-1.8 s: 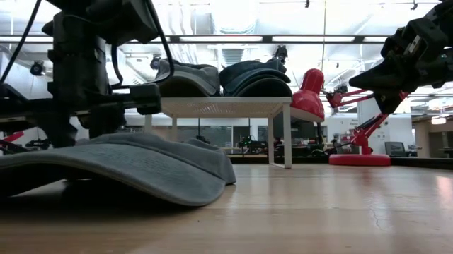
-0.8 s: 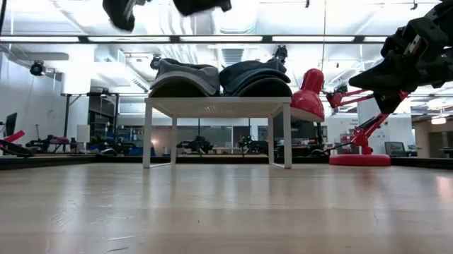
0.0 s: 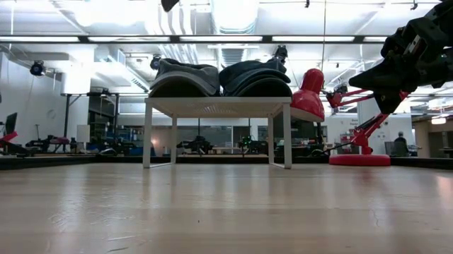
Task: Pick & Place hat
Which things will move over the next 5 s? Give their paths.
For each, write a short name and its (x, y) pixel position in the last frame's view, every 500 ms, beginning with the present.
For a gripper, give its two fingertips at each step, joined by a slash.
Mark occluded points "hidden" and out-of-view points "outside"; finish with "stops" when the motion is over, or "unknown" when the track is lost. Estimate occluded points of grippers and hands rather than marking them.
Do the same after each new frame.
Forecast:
gray baseball cap: (172, 2) (194, 29) (192, 34) (185, 42) (182, 55) (185, 65) (187, 69) stops
robot's left gripper: outside (166, 27)/(166, 27) (173, 45)/(173, 45) (154, 39)/(154, 39) (160, 53)/(160, 53) (161, 68)/(161, 68) (160, 70)/(166, 68) (156, 60)/(169, 54) (146, 35)/(158, 26) (135, 8)/outside (139, 7)/outside

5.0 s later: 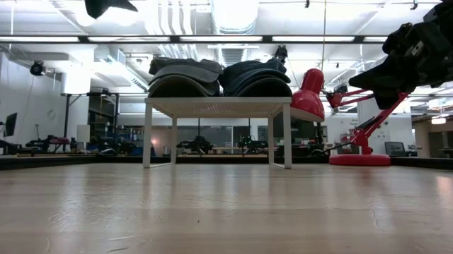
robot's left gripper: (139, 8)/outside (137, 20)/(138, 4) (130, 23)/(128, 5) (121, 36)/(118, 20) (124, 44)/(119, 27) (123, 61)/(116, 44) (121, 52)/(112, 35) (120, 65)/(113, 50) (120, 71)/(112, 57) stops

